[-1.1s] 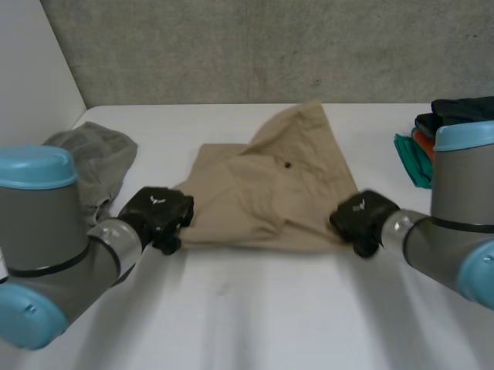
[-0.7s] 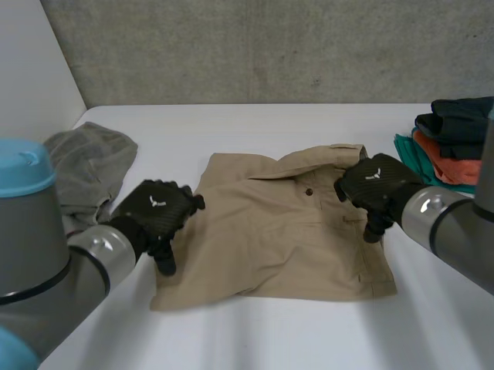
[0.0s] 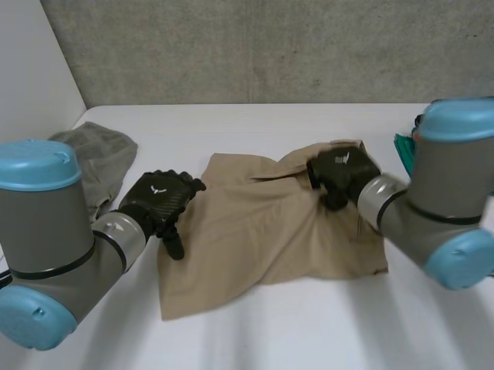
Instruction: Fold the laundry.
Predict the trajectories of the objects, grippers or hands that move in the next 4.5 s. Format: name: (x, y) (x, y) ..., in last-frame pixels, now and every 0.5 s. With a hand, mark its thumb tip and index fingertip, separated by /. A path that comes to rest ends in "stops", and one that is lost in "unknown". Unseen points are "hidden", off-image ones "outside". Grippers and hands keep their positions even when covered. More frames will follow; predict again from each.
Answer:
tan shorts: (266, 224) (272, 173) (297, 135) (286, 182) (262, 232) (259, 229) (261, 241) (272, 243) (259, 74) (279, 178)
left robot hand: (178, 256)/(203, 187) (186, 175)/(189, 143) outside outside (167, 199)/(181, 125) (187, 333)/(209, 281) (186, 315)/(203, 289) (172, 345)/(194, 321) outside (189, 237)/(200, 212)
right robot hand: (325, 201)/(316, 187) (347, 120)/(335, 106) outside outside (358, 210)/(336, 147) (365, 287)/(337, 251) (373, 286)/(357, 272) (404, 334)/(381, 321) outside (364, 224)/(352, 207)

